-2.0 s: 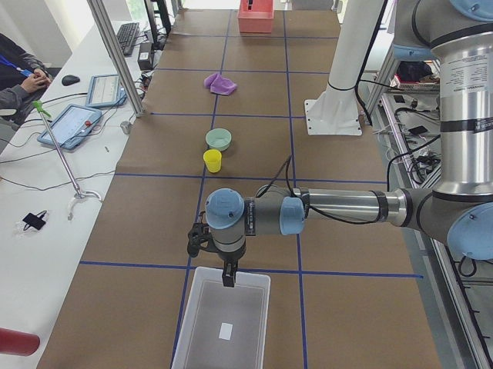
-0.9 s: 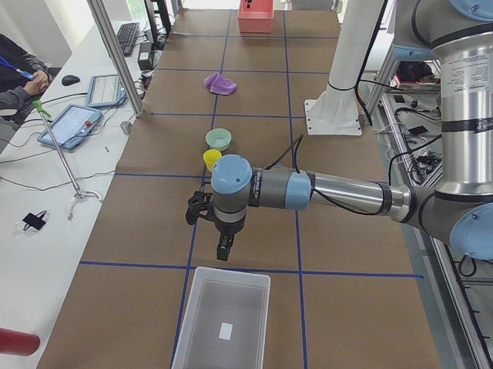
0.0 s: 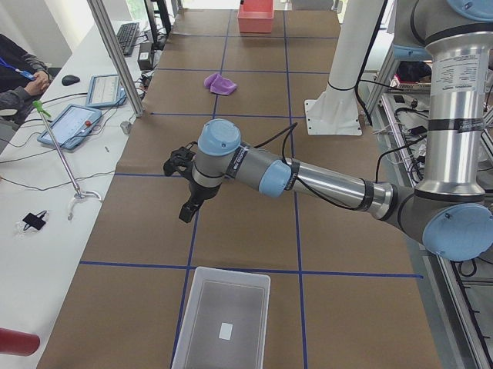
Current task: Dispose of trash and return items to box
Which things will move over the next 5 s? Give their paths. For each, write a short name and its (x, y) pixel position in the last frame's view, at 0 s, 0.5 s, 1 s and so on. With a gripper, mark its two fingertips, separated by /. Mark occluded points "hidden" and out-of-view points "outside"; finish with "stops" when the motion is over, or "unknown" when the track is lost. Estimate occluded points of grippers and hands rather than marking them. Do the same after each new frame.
yellow cup: hidden hidden hidden (213, 161) (213, 161) (204, 173) (195, 185) (189, 207) (197, 283) (205, 332) (213, 345)
robot's left gripper: (187, 220)/(204, 198) (193, 195)/(207, 176) (206, 176)/(212, 159) (204, 170)/(209, 153) (210, 169)/(213, 156) (213, 162)/(213, 161) (198, 166)/(198, 166) (178, 213)/(179, 213) (180, 293)/(180, 293) (202, 349)/(202, 348) (213, 362)/(215, 359)
robot's right gripper: (238, 3)/outside (237, 3)/outside (235, 12)/(235, 6) (233, 19)/(234, 12) (233, 20)/(234, 13) stops

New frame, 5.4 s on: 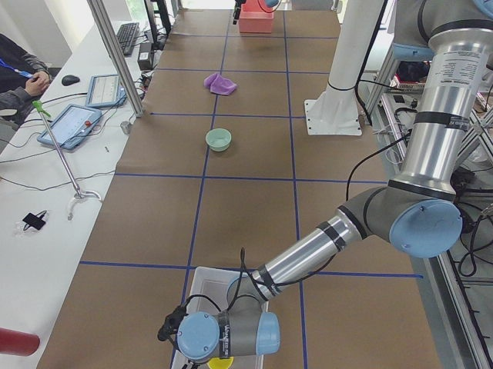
pale green bowl: (219, 140) (219, 140) (219, 140) (219, 140) (219, 140) (219, 140) (217, 149) (208, 184) (199, 219) (199, 250) (210, 274)
robot's left gripper: (196, 362)/(208, 343) (150, 314)/(167, 282) (177, 221)/(183, 197) (209, 165)/(210, 147) (221, 156)/(221, 142) (220, 154)/(220, 144) (219, 145)/(219, 145) (205, 150)/(205, 150) (184, 197)/(184, 196) (187, 291)/(188, 291) (220, 340)/(220, 340)
robot's right gripper: (231, 23)/(232, 16) (231, 23)/(232, 16) (231, 23)/(232, 16) (231, 23)/(232, 16) (231, 23)/(232, 16) (231, 23)/(232, 16) (232, 23)/(232, 16) (229, 23)/(230, 16) (225, 28)/(227, 22) (224, 32)/(226, 26) (223, 37)/(225, 31)

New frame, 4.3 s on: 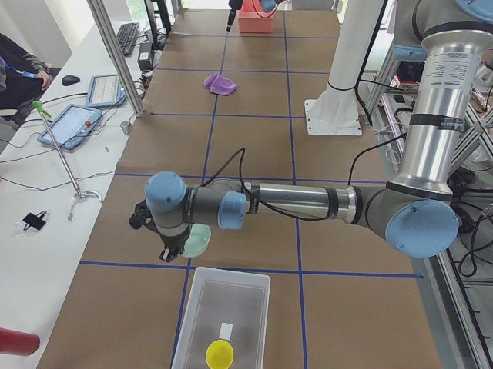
pale green bowl: (194, 239) (205, 264) (217, 289) (226, 310) (226, 314) (226, 318) stops
robot's left gripper: (180, 250)/(180, 249) (208, 329)/(208, 329) (224, 341)/(224, 340) (222, 330)/(222, 329) (215, 325)/(221, 312) (193, 299)/(206, 271) (183, 287)/(197, 258) (179, 283)/(193, 254) (179, 284)/(193, 255) stops
robot's right gripper: (225, 30)/(227, 24) (223, 36)/(225, 30) (223, 38)/(225, 32) (223, 38)/(225, 32) (223, 39)/(225, 33) (220, 45)/(222, 38) (222, 65)/(226, 58) (219, 75)/(223, 69) (216, 75)/(221, 70) (214, 76)/(218, 72) (214, 75)/(215, 74)

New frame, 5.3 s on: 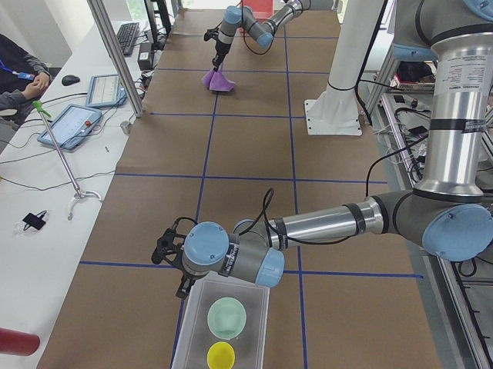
purple cloth: (218, 81) (211, 59) (215, 36) (226, 12) (237, 4) (247, 9) (257, 14) stops
robot's left gripper: (185, 288)/(198, 259) (213, 309)/(220, 278) (245, 298)/(248, 268) (257, 279)/(260, 250) (255, 270)/(258, 242) (256, 270)/(259, 242) (260, 272)/(263, 244) (262, 274)/(264, 245) (264, 275)/(266, 247) (265, 276)/(267, 247) (267, 277)/(269, 249)
robot's right gripper: (213, 70)/(213, 70) (206, 49)/(206, 49) (208, 20)/(208, 20) outside outside outside outside outside (248, 5)/outside stops

